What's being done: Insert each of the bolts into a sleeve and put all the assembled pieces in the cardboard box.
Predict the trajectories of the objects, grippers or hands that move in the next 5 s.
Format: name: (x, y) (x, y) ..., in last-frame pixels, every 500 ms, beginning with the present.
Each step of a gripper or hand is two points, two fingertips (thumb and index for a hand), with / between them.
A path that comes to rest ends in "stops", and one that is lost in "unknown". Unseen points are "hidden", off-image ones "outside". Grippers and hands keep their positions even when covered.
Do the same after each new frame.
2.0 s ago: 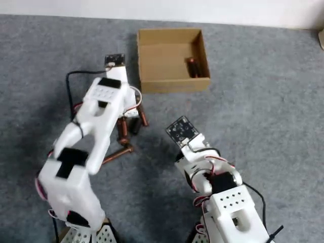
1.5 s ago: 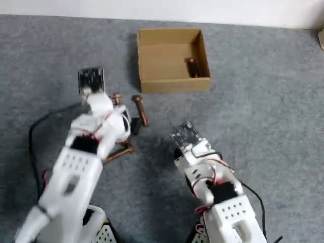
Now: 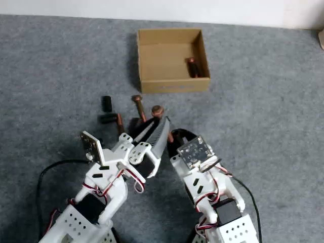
copper bolt: (164, 125) (164, 125) (162, 123) (161, 122) (164, 124) (166, 127) (169, 132) (173, 136) (181, 139) (188, 116) (195, 86)
black sleeve: (177, 138) (177, 143) (175, 143) (174, 143) (173, 145) (173, 145) (174, 143) (175, 142) (182, 144) hidden hidden
left gripper: (157, 117)/(167, 116) (157, 117)/(167, 116) (155, 116)/(165, 115) (155, 116)/(164, 114) (158, 118)/(167, 117) (161, 122)/(170, 121) (165, 127)/(179, 129) (167, 130)/(188, 136) (159, 124)/(182, 129) (146, 118)/(165, 122) (132, 113)/(145, 114)
right gripper: (169, 136)/(180, 129) (170, 141)/(181, 136) (167, 141)/(178, 134) (165, 140)/(176, 133) (164, 142)/(174, 134) (164, 141)/(174, 134) (166, 140)/(176, 133) (167, 139)/(178, 132) (175, 138)/(185, 131) (182, 114)/(192, 108) (189, 85)/(199, 80)

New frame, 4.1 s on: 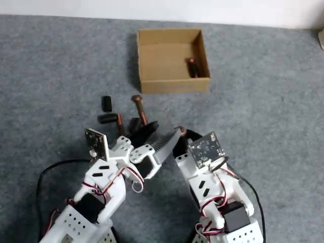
copper bolt: (183, 140) (190, 110) (197, 80) (204, 50) hidden hidden (182, 71) stops
black sleeve: (184, 145) hidden hidden hidden hidden hidden (183, 74) stops
left gripper: (157, 122)/(181, 128) (143, 117)/(161, 120) (129, 113)/(141, 113) (115, 108)/(120, 105) (115, 108)/(120, 105) (115, 108)/(120, 105) (112, 107)/(117, 105) (99, 104)/(103, 102) (85, 102)/(89, 99) (75, 101)/(79, 98) (71, 100)/(75, 97)
right gripper: (177, 138)/(187, 130) (183, 108)/(194, 102) (190, 79)/(200, 74) (197, 50)/(207, 47) (191, 60)/(201, 57) (186, 67)/(198, 65) (189, 57)/(205, 55) (207, 23)/(223, 22) (176, 100)/(182, 99) (168, 151)/(173, 149) (156, 164)/(161, 161)
hand on the right: outside outside outside (257, 240)/(268, 228) (228, 227)/(245, 218) (205, 217)/(226, 211) outside outside outside outside outside

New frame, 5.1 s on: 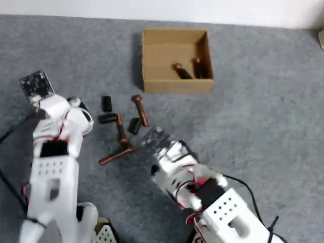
left gripper: (69, 99)/(74, 97) (58, 99)/(63, 97) (42, 100)/(47, 97) (15, 103)/(20, 100) (15, 103)/(20, 100) (14, 104)/(19, 100) (11, 107)/(17, 104) (10, 111)/(15, 107) stops
right gripper: (153, 168)/(158, 165) (136, 158)/(142, 154) (117, 144)/(125, 139) (94, 121)/(105, 114) (89, 114)/(103, 105) (96, 109)/(111, 103) (98, 109)/(112, 104) (99, 107)/(113, 104) (101, 104)/(114, 102) (105, 103)/(116, 101) (102, 106)/(113, 103)

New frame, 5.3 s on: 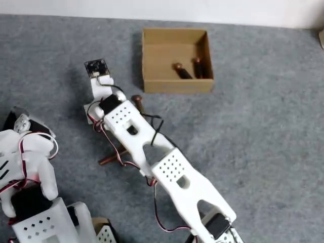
left gripper: (11, 111)/(15, 106) (11, 111)/(15, 106) (14, 110)/(18, 106) (28, 107)/(32, 103) (39, 104)/(44, 101) (44, 105)/(49, 102) (49, 106)/(53, 103) stops
right gripper: (101, 107)/(111, 104) (99, 96)/(109, 94) (107, 94)/(117, 91) (152, 121)/(162, 118) (188, 143)/(198, 140) (189, 146)/(198, 143) (189, 149)/(199, 146) (188, 149)/(198, 146) (187, 147)/(196, 144) (185, 146)/(195, 143) (187, 143)/(197, 140)

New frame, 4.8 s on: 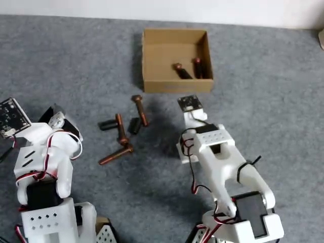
black sleeve: hidden hidden (215, 144) (214, 148) (214, 151) stops
left gripper: (51, 106)/(55, 103) (51, 106)/(55, 103) (51, 106)/(55, 103) (81, 105)/(86, 104) (103, 109)/(108, 109) (111, 122)/(117, 124) (119, 150)/(125, 158) (108, 149)/(115, 160) (113, 148)/(119, 159) (117, 151)/(121, 159) (118, 151)/(122, 157)
right gripper: (185, 146)/(194, 143) (191, 137)/(200, 135) (205, 144)/(215, 142) (207, 149)/(219, 147) (207, 151)/(219, 150) stops

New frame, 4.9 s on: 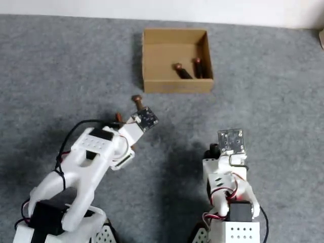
black sleeve: (214, 151) (214, 151) (214, 150) (214, 150) (203, 146) (186, 140) (168, 135) (163, 132) (164, 132) (166, 132) (168, 137)
copper bolt: (119, 154) (120, 154) hidden hidden hidden hidden (138, 106) (143, 110) (151, 115) (158, 121) (161, 126)
left gripper: (118, 151)/(121, 157) (118, 151)/(122, 157) (119, 153)/(123, 159) (120, 156)/(124, 162) (122, 146)/(127, 150) (124, 127)/(132, 128) (126, 108)/(138, 106) (132, 105)/(145, 102) (141, 111)/(155, 109) (148, 116)/(161, 115) (151, 120)/(165, 121)
right gripper: (208, 151)/(220, 150) (208, 151)/(220, 150) (207, 151)/(220, 149) (207, 151)/(219, 149) (197, 147)/(208, 144) (179, 141)/(191, 136) (161, 136)/(173, 129) (155, 133)/(166, 126) (157, 133)/(167, 125) (159, 133)/(169, 125) (161, 138)/(170, 130)

